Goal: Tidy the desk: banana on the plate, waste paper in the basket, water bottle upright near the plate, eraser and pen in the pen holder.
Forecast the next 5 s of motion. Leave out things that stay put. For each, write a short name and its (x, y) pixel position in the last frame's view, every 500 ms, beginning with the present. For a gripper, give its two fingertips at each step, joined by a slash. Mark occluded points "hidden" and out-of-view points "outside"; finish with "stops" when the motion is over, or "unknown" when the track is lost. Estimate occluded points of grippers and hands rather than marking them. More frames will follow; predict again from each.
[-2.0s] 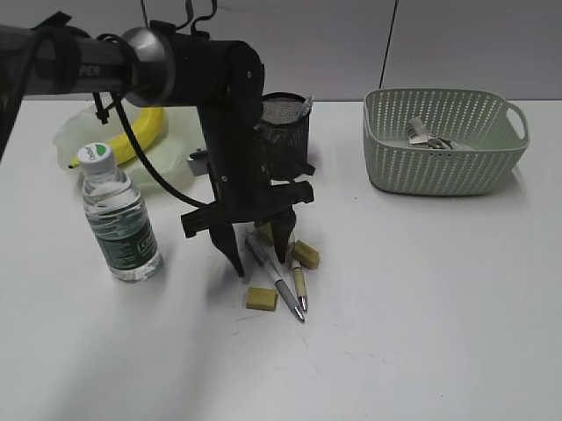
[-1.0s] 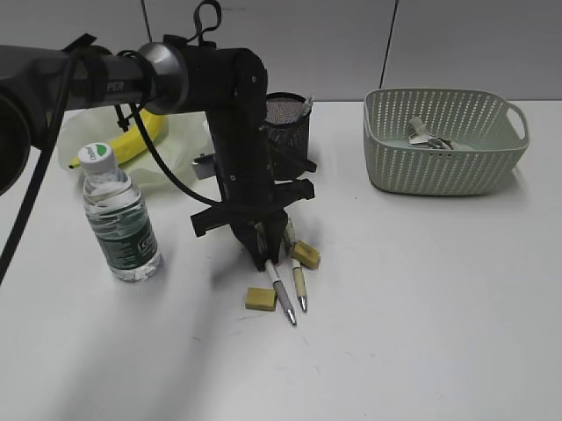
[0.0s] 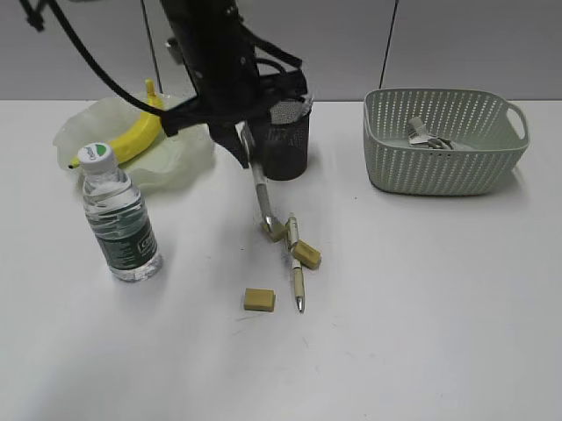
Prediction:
grey and white pen: (258, 179) (276, 66) (280, 25) (282, 79) (278, 117) (271, 130) stops
robot's left gripper: (248, 160)/(258, 157) (264, 39)/(274, 35) outside (280, 55)/(289, 54) (274, 70)/(290, 70) (240, 40)/(275, 41) outside (59, 8)/(114, 15) outside outside outside
robot's right gripper: outside outside outside outside outside outside outside outside outside outside (536, 186)/outside

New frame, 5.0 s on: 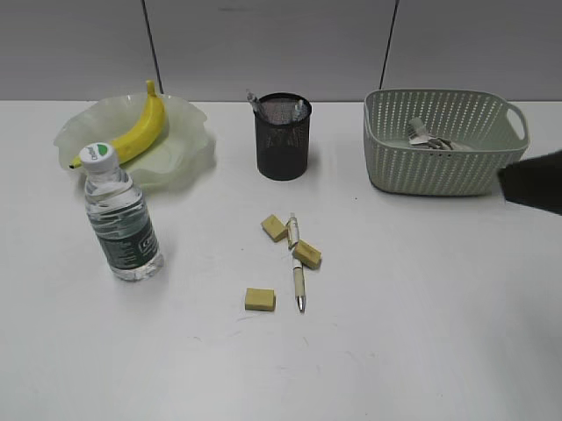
beige and white pen: (297, 262) (297, 262) (297, 262) (297, 262) (297, 262) (296, 263) (290, 232) (281, 151) (272, 63) (257, 52) (261, 62)
yellow eraser: (273, 228) (273, 228) (273, 228) hidden hidden (271, 227) (260, 231) (248, 237) stops
robot's right gripper: (520, 180)/outside (381, 156)/(431, 138) (295, 215)/(341, 204) (280, 278)/(312, 269) (283, 289)/(313, 281) (293, 285)/(306, 282) (299, 275)/(308, 273) (275, 145)/(284, 144) (272, 53)/(280, 51) (259, 80)/(267, 78) (263, 93)/(270, 91)

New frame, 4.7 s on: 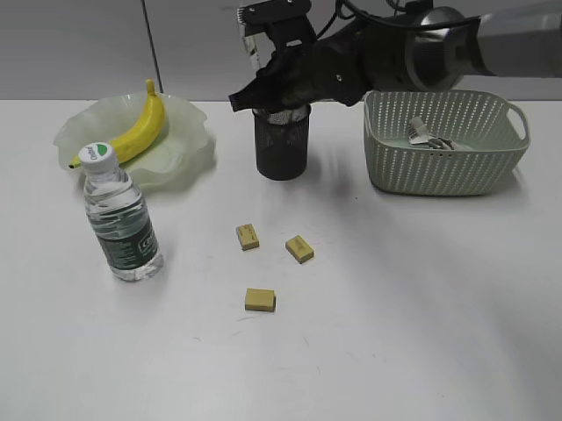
beige and white pen: (260, 74) (262, 53) (273, 55) (274, 65) (273, 94) (271, 126) stops
robot's left gripper: outside outside outside outside outside outside outside outside outside outside (107, 249)/(132, 277)
robot's right gripper: (260, 95)/(267, 93) (265, 79)/(272, 77) (283, 77)/(290, 75) (276, 96)/(283, 94) (273, 110)/(298, 103) (325, 71)/(357, 62) (441, 54)/(485, 40) outside outside stops

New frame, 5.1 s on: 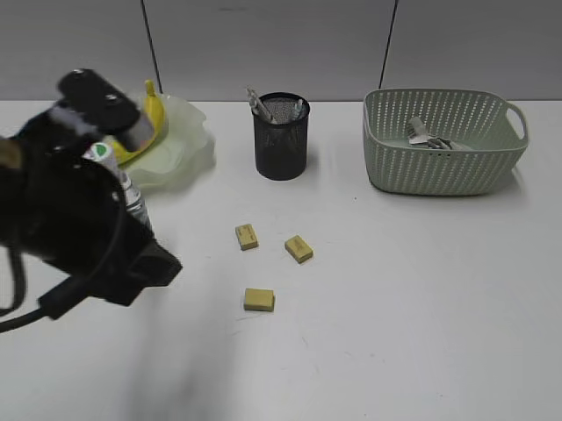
yellow eraser: (260, 299) (260, 299) (260, 299) hidden hidden hidden (295, 20) (291, 50) (288, 69) hidden hidden
robot's left gripper: (144, 243)/(168, 271) (232, 216)/(254, 245) (246, 263)/(250, 302) (260, 272)/(263, 309) (255, 284)/(256, 317) (264, 259)/(266, 274) (291, 77)/(299, 91) (286, 51)/(297, 60) (284, 76)/(296, 84) (276, 56)/(302, 73) outside/(285, 16)

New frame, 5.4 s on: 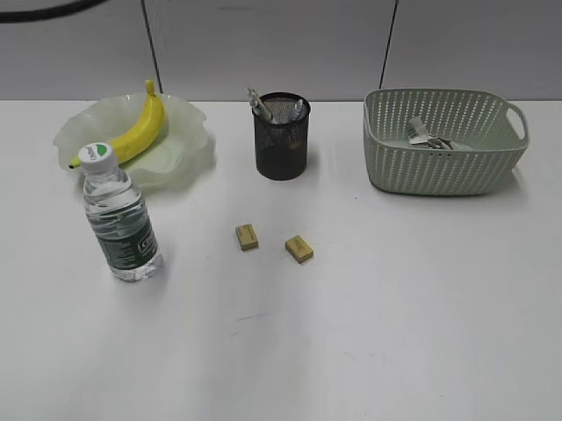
yellow eraser: (299, 249) (299, 249) (299, 249) (299, 249) (299, 249) (299, 249) (300, 250) (300, 252) (301, 227) (302, 122) (303, 67)
robot's left gripper: outside (10, 31)/(31, 59) outside stops
robot's right gripper: outside outside outside outside (372, 168)/(404, 148) (293, 214)/(326, 196) (279, 243)/(312, 226) (278, 256)/(309, 240) (294, 252)/(307, 245) (294, 102)/(309, 95) (277, 75)/(291, 70)

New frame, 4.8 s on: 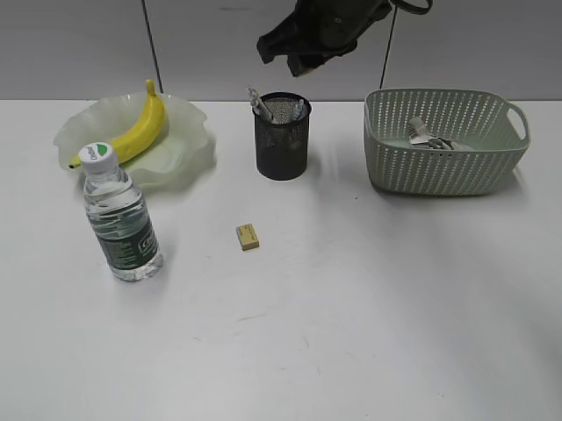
robot's left gripper: outside outside outside outside outside outside outside outside (51, 228)/(77, 246) (225, 157)/(252, 164) (252, 169)/(287, 167)
robot's right gripper: (294, 68)/(309, 62) (266, 88)/(279, 83) (260, 100)/(286, 90) (300, 86)/(336, 72) (374, 71)/(420, 54) outside outside stops

